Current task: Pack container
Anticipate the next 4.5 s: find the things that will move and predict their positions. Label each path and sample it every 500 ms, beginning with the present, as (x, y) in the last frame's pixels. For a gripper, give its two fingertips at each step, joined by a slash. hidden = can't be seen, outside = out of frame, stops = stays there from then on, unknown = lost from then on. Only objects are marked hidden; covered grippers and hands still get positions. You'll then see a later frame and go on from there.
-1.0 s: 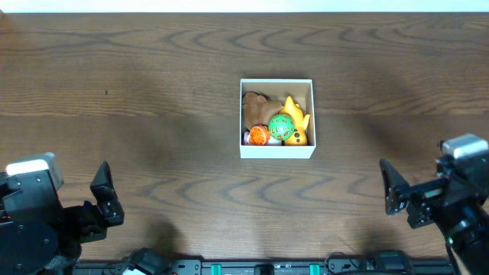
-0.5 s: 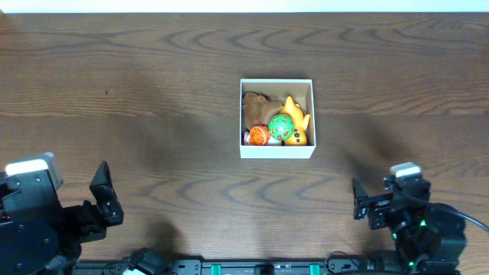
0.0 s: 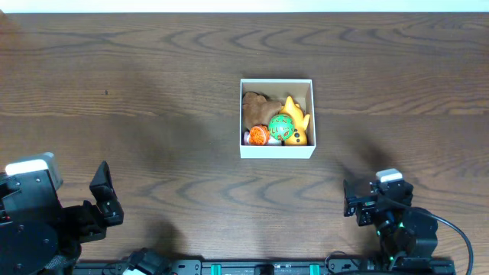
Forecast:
robot's left gripper: (38, 177)/(104, 166) (38, 177)/(104, 166) (38, 177)/(104, 166) (37, 177)/(104, 166) (46, 157)/(99, 131) (84, 175)/(123, 152) (106, 177)/(137, 157) stops

